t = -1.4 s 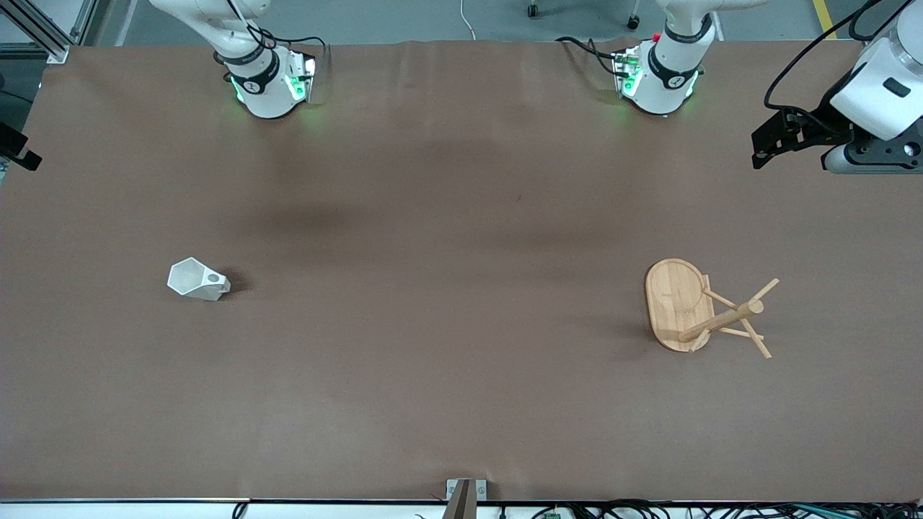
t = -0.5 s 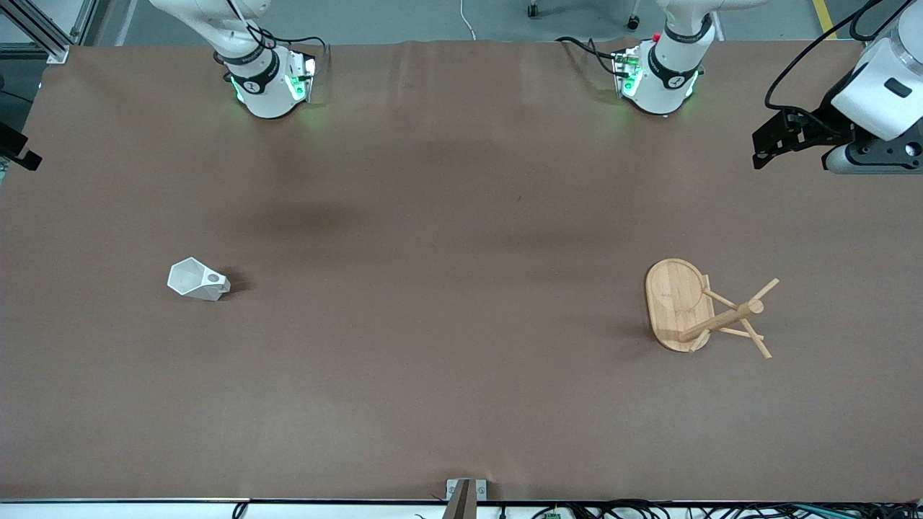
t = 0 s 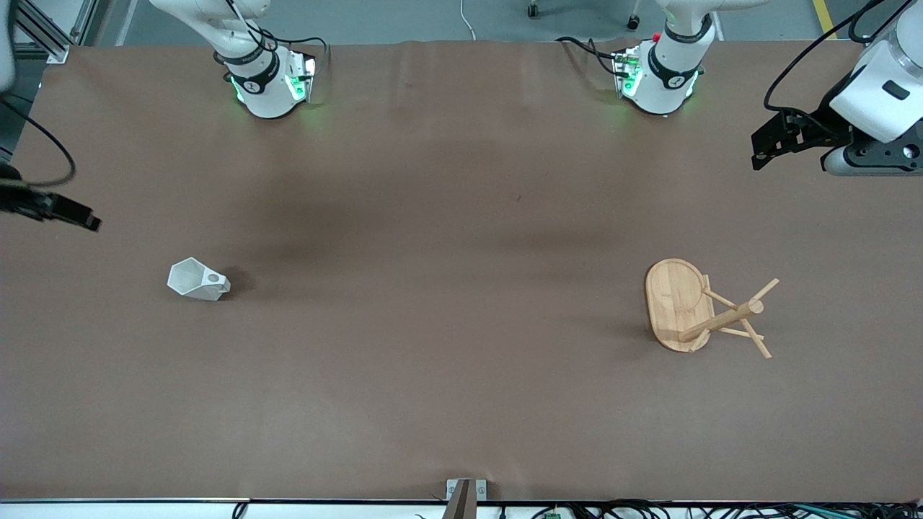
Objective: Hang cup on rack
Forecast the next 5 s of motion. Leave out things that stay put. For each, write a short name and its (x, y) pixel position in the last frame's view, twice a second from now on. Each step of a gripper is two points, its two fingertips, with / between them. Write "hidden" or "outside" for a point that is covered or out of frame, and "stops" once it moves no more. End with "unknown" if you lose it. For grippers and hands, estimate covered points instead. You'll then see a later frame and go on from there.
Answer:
white faceted cup: (198, 280) (198, 280) (198, 280) (197, 279) (192, 274) (187, 268) (200, 260) (281, 241) (356, 210) (404, 177) (420, 158)
robot's left gripper: (756, 165)/(820, 165) (755, 165)/(819, 165) (754, 165)/(818, 165) (753, 165)/(817, 165) (747, 162)/(811, 164) (740, 158)/(804, 161) (728, 153)/(792, 157) (598, 115)/(652, 141) (468, 84)/(510, 125) (446, 92)/(480, 136) (428, 111)/(456, 157)
robot's right gripper: (47, 216)/(96, 225) (106, 269)/(148, 275) (142, 278)/(179, 282) (157, 282)/(185, 285) (172, 280)/(184, 281) (179, 277)/(181, 277) (168, 264)/(170, 264) (252, 254)/(253, 253) (356, 213)/(356, 213) (399, 183)/(399, 182) (415, 161)/(416, 161)

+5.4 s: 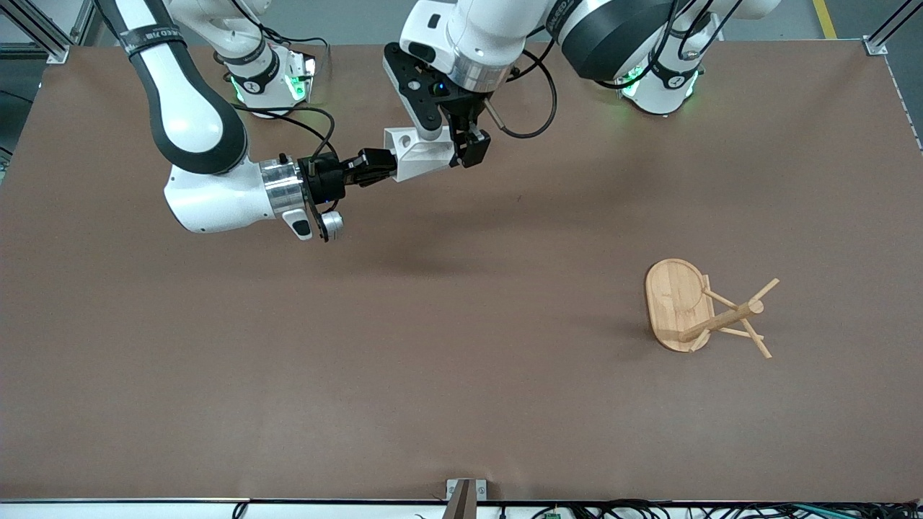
white faceted cup: (421, 153) (423, 150) (424, 152) (432, 165) (440, 177) (477, 204) (550, 246) (616, 279) (647, 268) (662, 272) (670, 281)
robot's left gripper: (428, 116)/(453, 163) (431, 124)/(452, 171) (433, 129)/(449, 168) (435, 132)/(450, 168) (443, 141)/(459, 178) (485, 178)/(507, 212) (560, 225)/(595, 251) (605, 248)/(644, 265) (638, 236)/(675, 248) (659, 241)/(694, 254) (662, 252)/(696, 267)
robot's right gripper: (416, 157)/(416, 156) (420, 153)/(420, 153) (420, 156)/(420, 155) (420, 156)/(420, 155) (397, 173)/(403, 162) (269, 220)/(290, 214) (121, 248)/(164, 250) (42, 196)/(94, 204) (1, 168)/(56, 179) stops

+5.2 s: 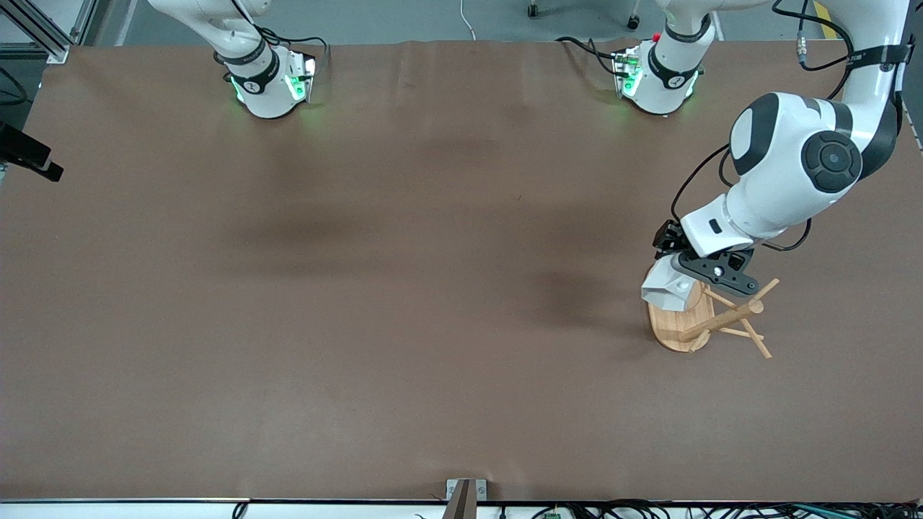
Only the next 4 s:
white faceted cup: (671, 284) (671, 288) (677, 295) (689, 304) (701, 314) stops
robot's left gripper: (660, 255)/(694, 270) (661, 260)/(695, 274) (665, 266)/(699, 280) (676, 271)/(710, 283) (682, 275)/(716, 287) (685, 271)/(732, 282) (710, 217)/(766, 228) (761, 180)/(824, 186) (774, 175)/(839, 179)

